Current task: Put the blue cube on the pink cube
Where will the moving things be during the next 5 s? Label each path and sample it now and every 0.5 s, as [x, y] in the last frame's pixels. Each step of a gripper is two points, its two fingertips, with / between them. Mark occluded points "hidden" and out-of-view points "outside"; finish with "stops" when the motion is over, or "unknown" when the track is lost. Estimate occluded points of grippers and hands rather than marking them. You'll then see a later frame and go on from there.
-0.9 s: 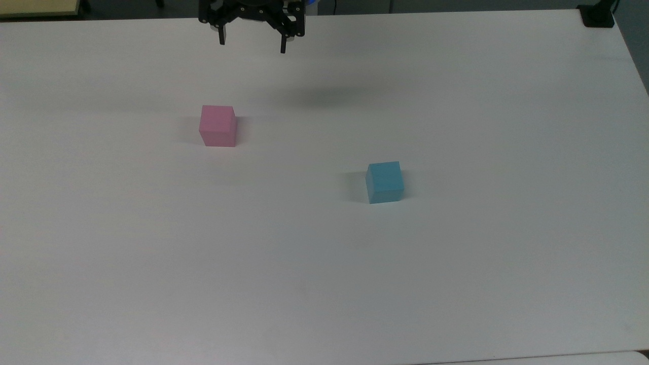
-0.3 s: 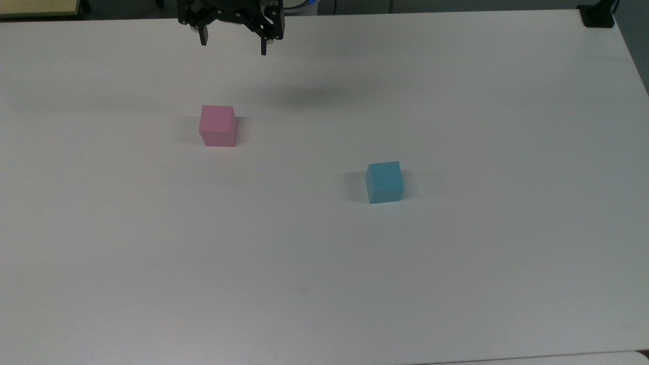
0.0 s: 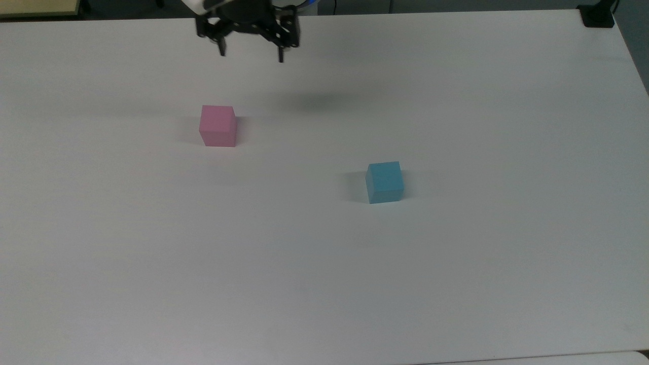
blue cube: [384, 182] [384, 182] [385, 183] [394, 184] [336, 132] [244, 110] [200, 102] [196, 104] [201, 107] stops
gripper: [228, 55]/[282, 62] [319, 113]/[370, 111] [370, 168]/[415, 166] [380, 186]/[412, 184] [333, 142]/[364, 140] [215, 107]/[246, 107] [186, 104]/[215, 105] [186, 104]/[214, 106] [190, 108]/[218, 111] [188, 104]/[233, 110] [177, 38]/[230, 42]

